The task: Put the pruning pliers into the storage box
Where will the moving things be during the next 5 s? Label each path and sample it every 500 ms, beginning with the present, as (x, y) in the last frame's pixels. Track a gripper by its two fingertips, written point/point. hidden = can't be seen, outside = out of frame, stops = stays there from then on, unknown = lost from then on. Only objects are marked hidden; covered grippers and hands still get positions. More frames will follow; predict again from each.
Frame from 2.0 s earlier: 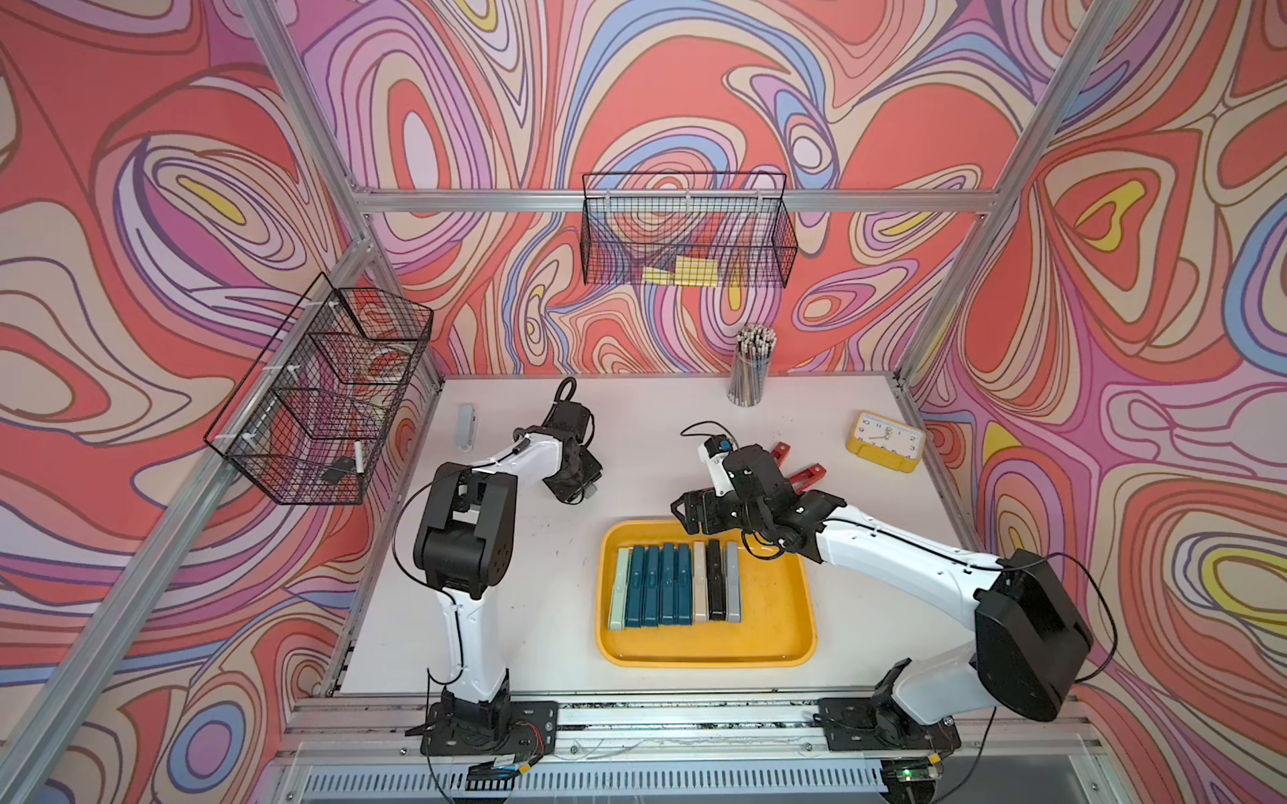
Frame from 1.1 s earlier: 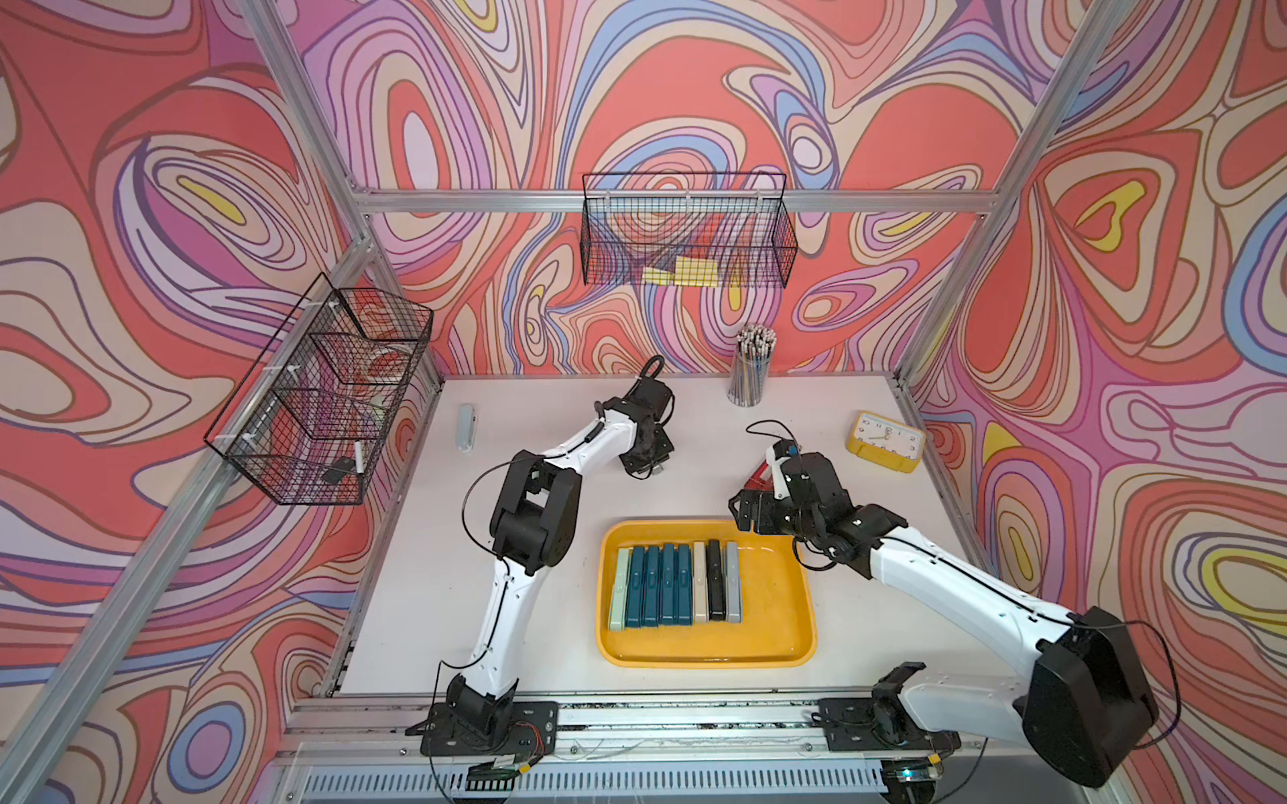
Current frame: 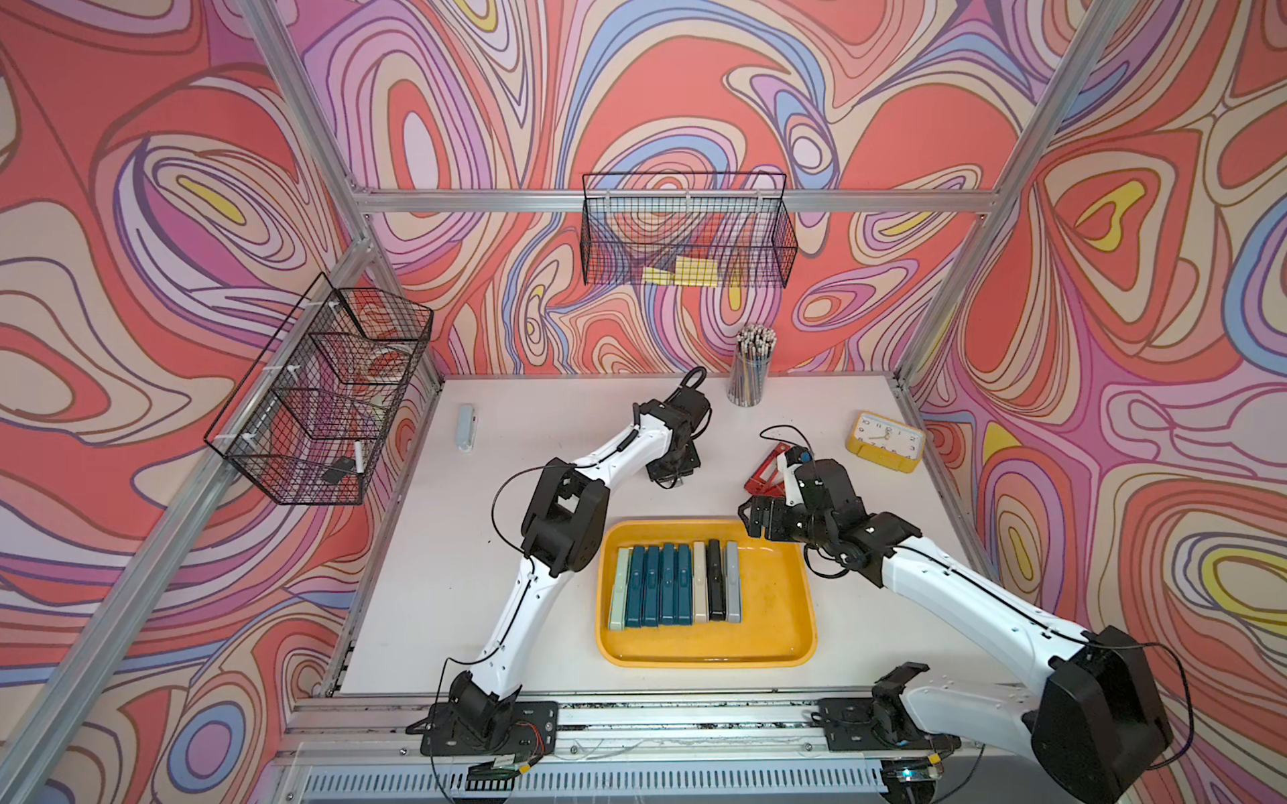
robot's left gripper: (668, 476)/(681, 472) (669, 478)/(687, 473) (662, 476)/(686, 469) (620, 489)/(662, 468) (603, 516)/(640, 492) (583, 521)/(618, 495) (576, 530)/(612, 503) (575, 533)/(610, 505) (574, 537)/(609, 509) (579, 537)/(613, 510) (586, 522)/(618, 498)
robot's right gripper: (740, 510)/(780, 512) (737, 512)/(777, 513) (728, 509)/(767, 509) (699, 479)/(734, 477) (670, 473)/(704, 468) (662, 473)/(694, 467) (662, 476)/(689, 470) (660, 475)/(683, 470) (667, 474)/(678, 471) (674, 475)/(685, 473) (676, 464)/(687, 462)

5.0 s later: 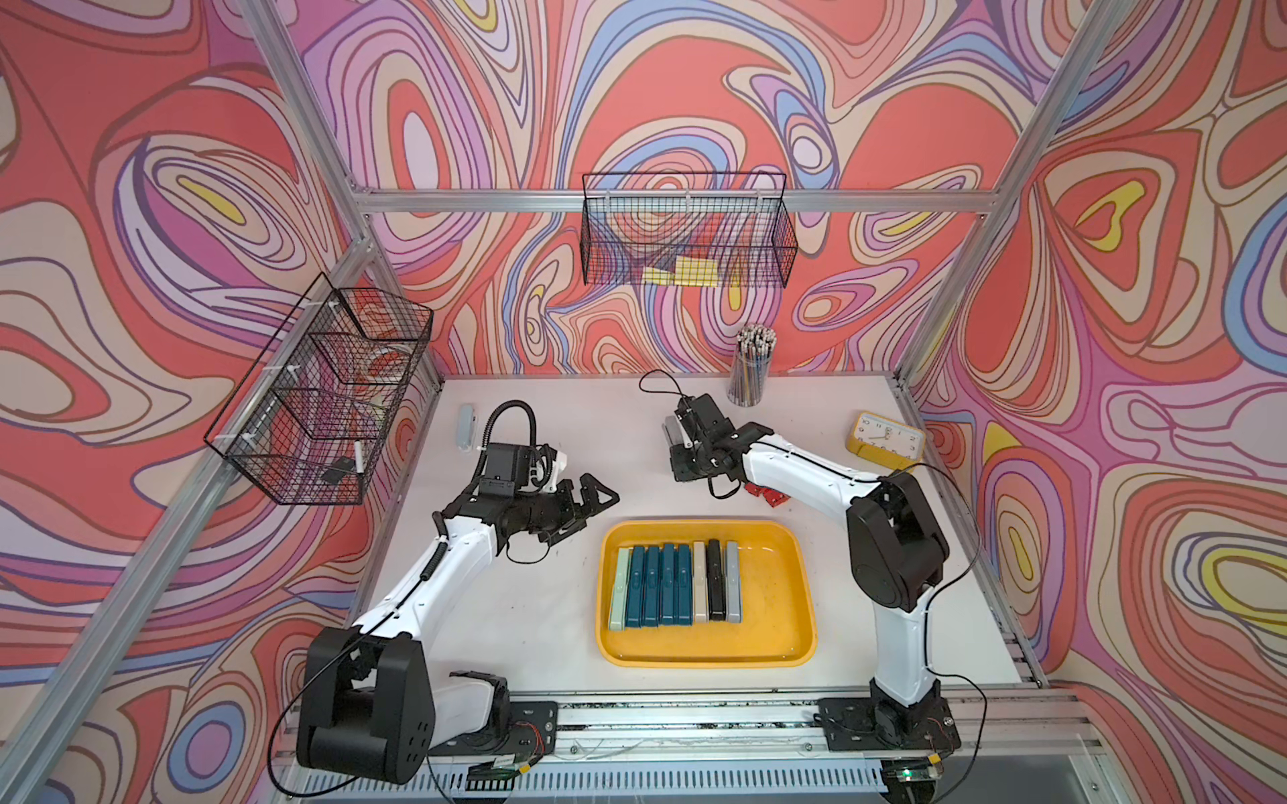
grey bar-shaped tool: (678, 444) (703, 459) (731, 482) (749, 506) (750, 521) hidden hidden hidden (749, 583) stops
robot's left gripper: (586, 522)/(618, 498) (599, 514)/(627, 492) (608, 519)/(636, 498) (618, 533)/(648, 513) (622, 539)/(652, 521) (621, 556)/(652, 537) stops
robot's right gripper: (676, 464)/(687, 462) (699, 473)/(713, 471) (729, 497)/(743, 497) (746, 528)/(760, 529) (744, 549)/(758, 550) (747, 573)/(762, 574) (754, 587)/(769, 588) (750, 592)/(765, 593) stops

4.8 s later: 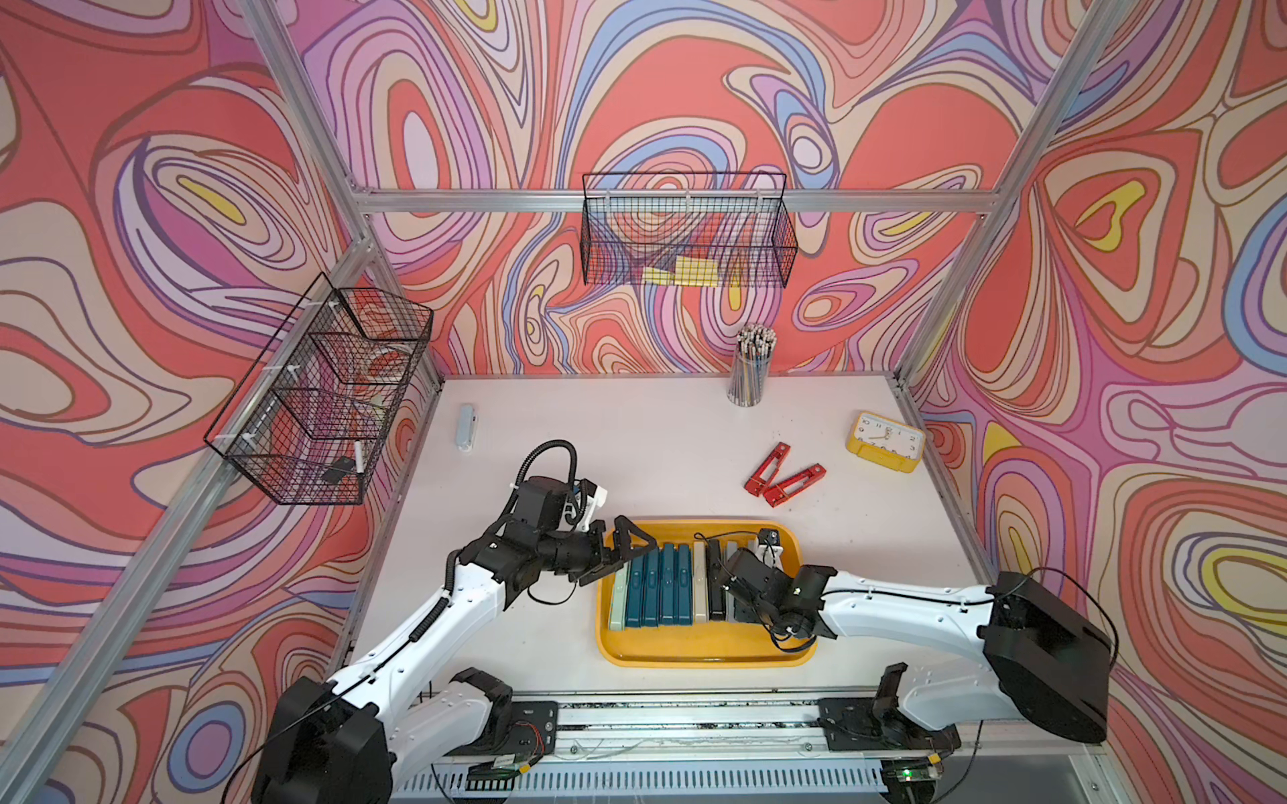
robot's right gripper: (745, 597)/(759, 598) (744, 597)/(761, 598) (743, 594)/(766, 596) (766, 578)/(770, 579) (777, 591)/(777, 591) (781, 593)/(781, 593) (773, 583)/(773, 583) (766, 579)/(766, 579) (763, 583)/(763, 583) (759, 575)/(759, 575) (752, 577)/(752, 577)

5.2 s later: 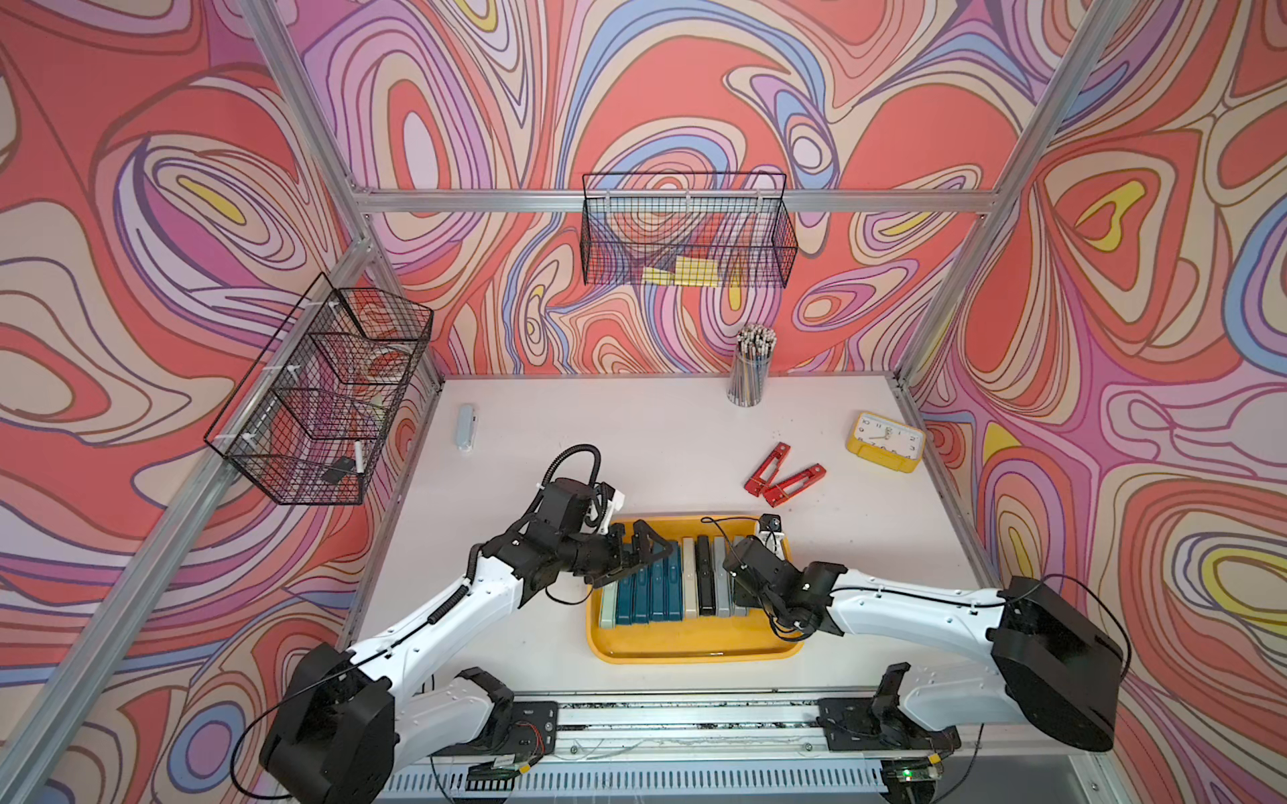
robot's left gripper: (636, 568)/(671, 550) (636, 568)/(671, 550) (637, 565)/(673, 547) (655, 521)/(692, 510) (655, 492)/(693, 481) (648, 485)/(685, 470) (639, 482)/(674, 464) stops
robot's right gripper: (749, 576)/(749, 576) (746, 576)/(747, 576) (750, 569)/(750, 569) (750, 517)/(759, 518) (759, 470)/(776, 471) (765, 457)/(779, 459) (752, 447)/(765, 451) (754, 455)/(766, 459) stops

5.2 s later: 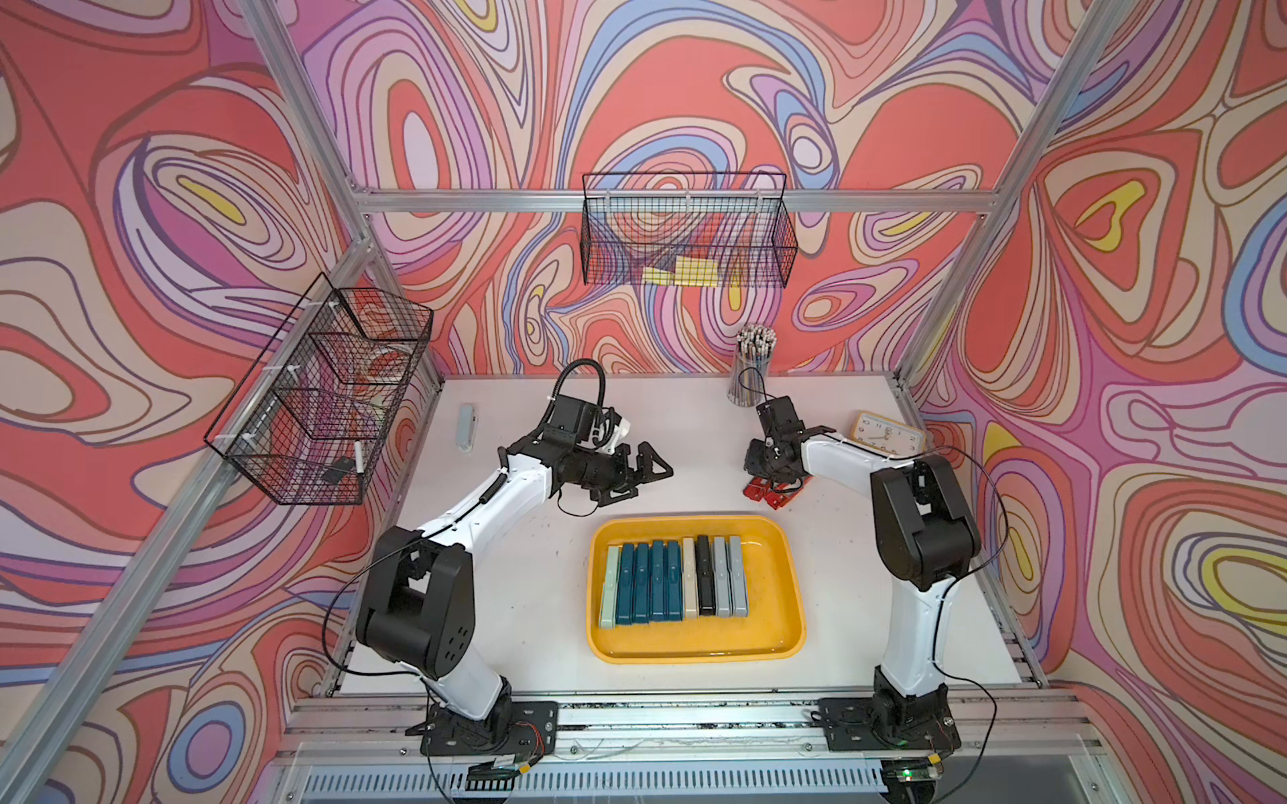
red pruning pliers: (764, 472) (764, 476) (764, 476) (765, 475) (766, 473) (761, 461) (760, 468) (764, 497) (765, 528) (766, 551) (768, 571)
robot's left gripper: (638, 492)/(672, 473) (640, 492)/(673, 472) (639, 493)/(673, 474) (640, 494)/(673, 475) (639, 493)/(672, 474) (639, 484)/(670, 466) (631, 489)/(662, 471) (627, 509)/(661, 491) (627, 523)/(661, 506) (630, 538)/(664, 521) (630, 549)/(665, 533)
robot's right gripper: (753, 466)/(762, 469) (761, 468)/(772, 471) (757, 467)/(767, 472) (757, 472)/(761, 474) (757, 470)/(757, 470) (749, 450)/(749, 450) (759, 471)/(759, 471) (755, 498)/(755, 498) (754, 528)/(755, 528) (755, 557)/(755, 557) (759, 570)/(759, 570)

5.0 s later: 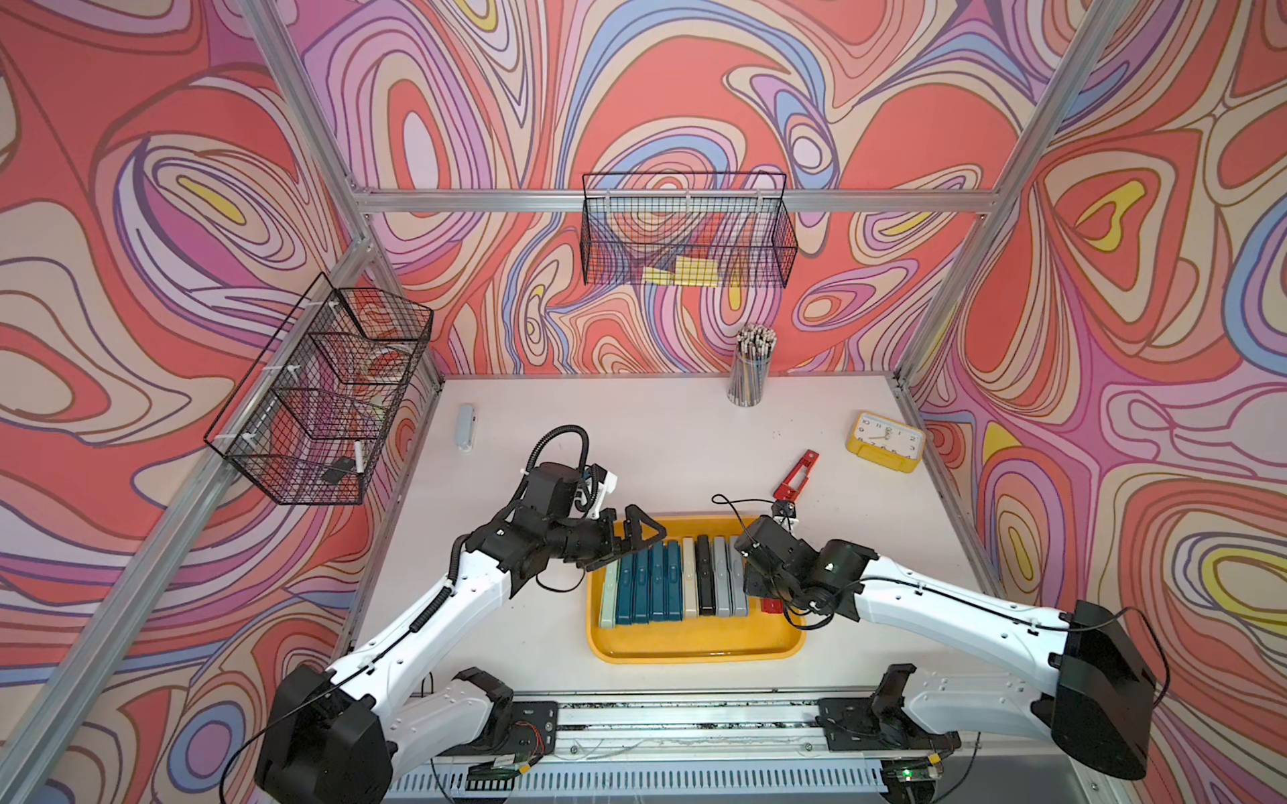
robot's left gripper: (630, 549)/(665, 533) (629, 554)/(665, 537) (629, 554)/(665, 537) (630, 557)/(667, 539) (630, 556)/(666, 538) (630, 558)/(667, 540) (631, 558)/(667, 540) (631, 558)/(668, 540) (633, 557)/(669, 539) (645, 533)/(681, 516) (662, 508)/(698, 490)
robot's right gripper: (759, 570)/(759, 570) (754, 573)/(755, 573) (751, 576)/(751, 576) (751, 579)/(751, 579) (752, 582)/(752, 582) (748, 578)/(748, 578) (746, 578)/(755, 578) (747, 574)/(756, 575) (742, 555)/(751, 556) (747, 518)/(747, 518) (777, 487)/(777, 487)

